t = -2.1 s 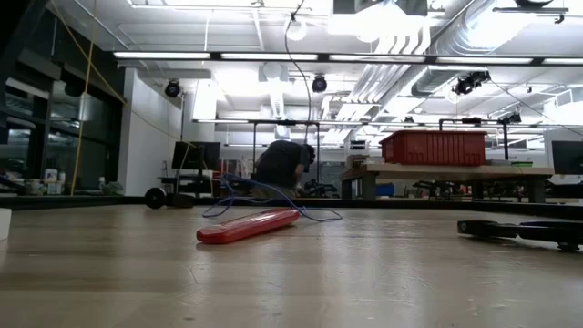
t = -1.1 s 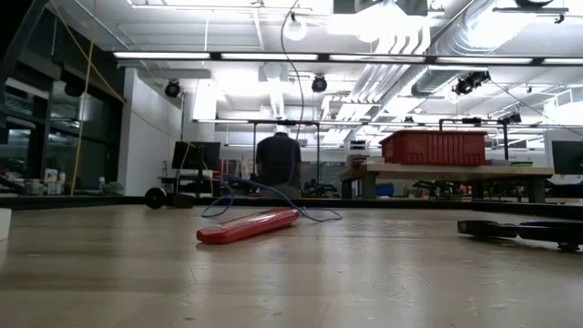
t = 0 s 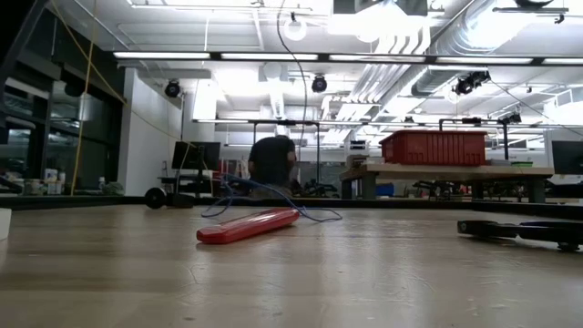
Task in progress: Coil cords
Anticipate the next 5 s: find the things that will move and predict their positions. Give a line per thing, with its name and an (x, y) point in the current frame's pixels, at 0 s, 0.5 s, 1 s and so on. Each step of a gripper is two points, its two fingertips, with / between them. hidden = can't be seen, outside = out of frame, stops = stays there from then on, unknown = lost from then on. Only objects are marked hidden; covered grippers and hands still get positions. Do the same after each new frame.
blue cord: (276, 155) (279, 155) (264, 159) (266, 159) stops
robot's right gripper: outside outside outside outside outside/(282, 6) outside outside/(286, 1) outside outside/(283, 4) outside outside

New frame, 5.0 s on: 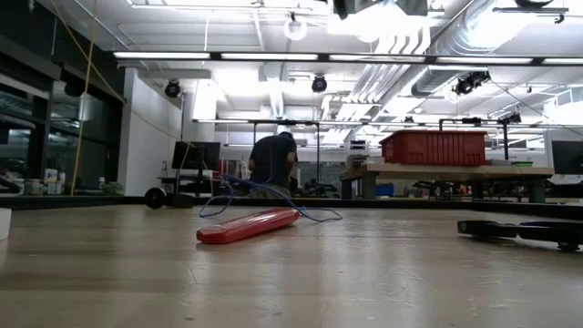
blue cord: (270, 157) (277, 155) (284, 154) (289, 153) (278, 154) (274, 155) (260, 152) (238, 146) (251, 147) stops
robot's right gripper: outside outside outside outside outside outside outside outside outside outside outside/(277, 0)

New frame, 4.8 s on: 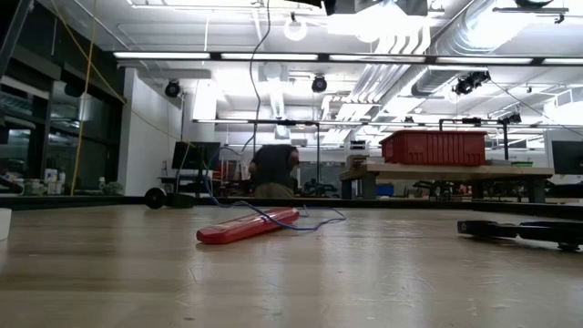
blue cord: (252, 149) (259, 149) (255, 146) (314, 146) (333, 151) (352, 156) (354, 157) (346, 155) (341, 155) stops

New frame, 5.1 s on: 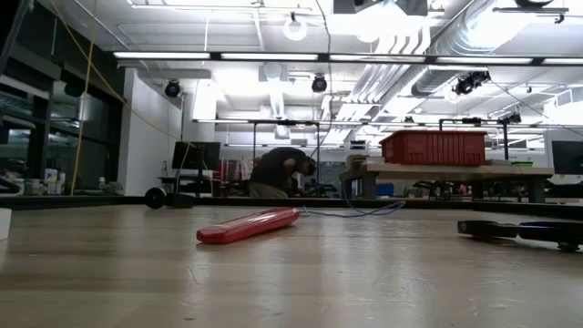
blue cord: (342, 153) (339, 154) (337, 155) (338, 156) (338, 157) (338, 155) (347, 148) (353, 144) (350, 142) (346, 139) (338, 137)
robot's right gripper: outside outside/(305, 1) outside/(301, 2) (307, 9)/(315, 18) (301, 17)/(308, 23) (308, 13)/(308, 13) outside outside outside outside outside

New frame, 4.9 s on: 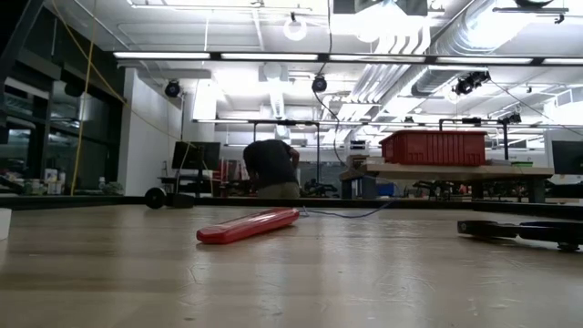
blue cord: (342, 137) (325, 137) (337, 137) (337, 137) (340, 137) (343, 137) (343, 137) (345, 136) (350, 133) (360, 126) (357, 121)
robot's right gripper: outside outside outside outside/(307, 1) (288, 15)/(301, 22) (293, 8)/(306, 16) (293, 17)/(306, 27) (291, 32)/(303, 41) (303, 16)/(303, 16) outside outside

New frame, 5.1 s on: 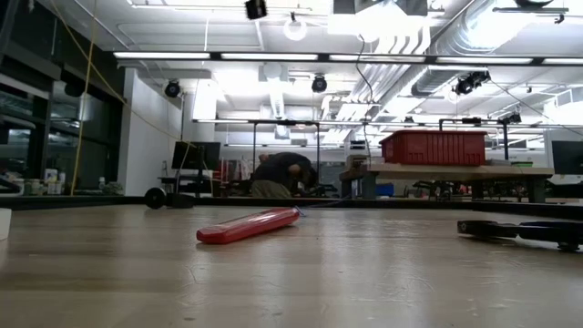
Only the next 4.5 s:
blue cord: (355, 120) (338, 118) (329, 122) (316, 122) (296, 122) (265, 124) (272, 128) (277, 132) (281, 133) (287, 133)

